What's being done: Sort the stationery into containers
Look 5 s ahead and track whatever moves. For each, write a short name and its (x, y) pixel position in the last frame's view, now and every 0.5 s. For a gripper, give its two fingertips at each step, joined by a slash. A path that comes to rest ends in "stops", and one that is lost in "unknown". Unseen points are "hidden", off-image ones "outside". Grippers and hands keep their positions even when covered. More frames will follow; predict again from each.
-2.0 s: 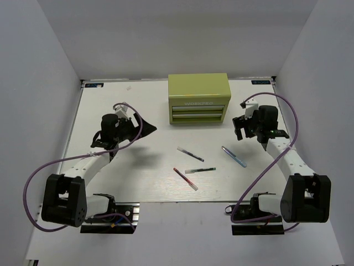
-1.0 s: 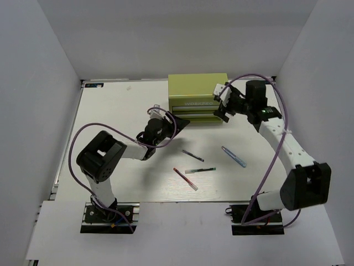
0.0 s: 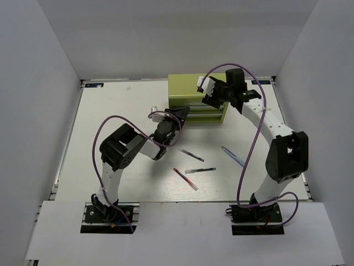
robot's left gripper: (186, 114)/(189, 108) (190, 109)/(192, 104) (192, 110)/(193, 106) (191, 110)/(193, 105) (192, 107)/(192, 106) (186, 117)/(186, 116) (185, 126)/(186, 124) (193, 118)/(195, 115) (194, 113)/(198, 110) (190, 110)/(194, 107) (189, 109)/(192, 106)

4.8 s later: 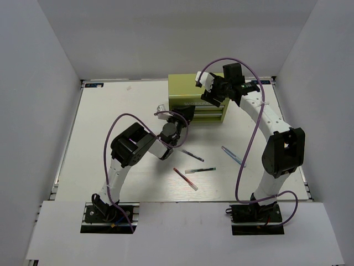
robot's left gripper: (189, 110)/(193, 106) (188, 109)/(191, 105) (190, 105)/(191, 104) (190, 107)/(191, 106) (185, 114)/(186, 114) (184, 123)/(186, 120) (190, 119)/(195, 114) (191, 115)/(196, 110) (192, 113)/(197, 109) (192, 110)/(196, 106) (190, 110)/(193, 106)

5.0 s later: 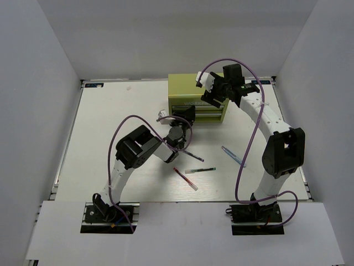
robot's left gripper: (190, 110)/(193, 106) (190, 110)/(192, 107) (191, 110)/(193, 107) (191, 109)/(193, 105) (191, 108)/(193, 105) (194, 103)/(195, 101) (194, 102)/(195, 101) (194, 105)/(194, 104) stops

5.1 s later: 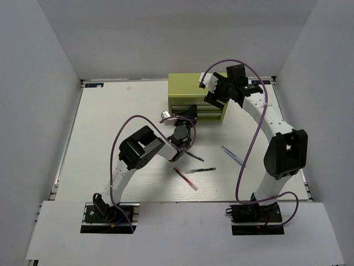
light blue utility knife: (234, 157) (234, 157) (234, 157) (234, 157) (234, 157) (234, 157) (234, 157) (234, 157) (234, 157) (234, 154) (232, 144)
robot's left gripper: (194, 107)/(195, 105) (193, 109)/(194, 108) (194, 115)/(194, 113) (194, 117)/(194, 116) (187, 120)/(192, 111) (182, 133)/(187, 125) (177, 135)/(182, 128) (166, 143)/(181, 138) (156, 148)/(172, 144) (156, 149)/(172, 145) (162, 149)/(178, 145)
robot's right gripper: (213, 102)/(218, 87) (213, 102)/(218, 87) (213, 102)/(218, 87) (213, 102)/(219, 87) (214, 107)/(219, 90) (224, 132)/(229, 115) (227, 146)/(229, 143) (232, 166)/(238, 156) (233, 162)/(239, 153) (234, 157)/(235, 155) (232, 145)/(233, 142)

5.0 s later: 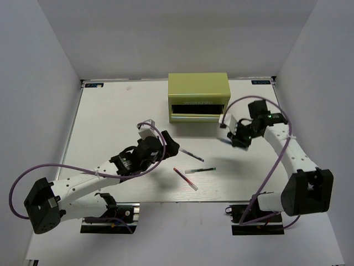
light blue utility knife: (232, 144) (206, 113) hidden hidden hidden hidden hidden hidden hidden hidden hidden
robot's left gripper: (162, 149)/(178, 145) (165, 150)/(180, 145) (166, 149)/(180, 143) (169, 150)/(183, 144) (168, 149)/(182, 143) (172, 146)/(182, 140) (182, 130)/(187, 124) (191, 120)/(196, 111) (190, 120)/(194, 113) (191, 116)/(194, 110) (193, 112)/(193, 110)
robot's right gripper: (232, 145)/(233, 142) (209, 111)/(209, 108) (203, 113)/(204, 104) (202, 114)/(202, 114) (197, 119)/(197, 119) (200, 109)/(200, 109) (201, 105)/(208, 90) (203, 110)/(210, 96) (204, 104)/(211, 91) (205, 101)/(213, 88) (206, 99)/(213, 87)

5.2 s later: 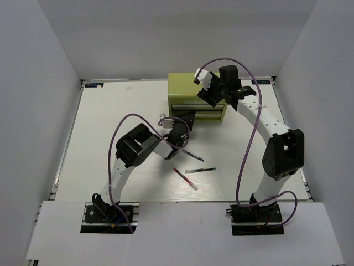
green pen with clear cap: (200, 170) (200, 170) (200, 170) (200, 170) (200, 170) (200, 170) (199, 153) (198, 131) hidden hidden hidden
robot's left gripper: (192, 114)/(193, 112) (193, 123)/(193, 121) (184, 129)/(186, 121) (179, 133)/(181, 123) (162, 147)/(171, 135) (152, 156)/(165, 145) (154, 162)/(165, 149) (164, 174)/(174, 159) (169, 175)/(178, 162) (179, 175)/(185, 167) (184, 180)/(184, 179)
robot's right gripper: (206, 99)/(212, 87) (206, 99)/(212, 87) (206, 100)/(213, 86) (215, 136)/(218, 123) (211, 169)/(208, 157) (204, 172)/(203, 165) (206, 164)/(206, 164) (199, 119)/(199, 119) (200, 121)/(201, 115) (204, 125)/(206, 120) (208, 129)/(213, 121)

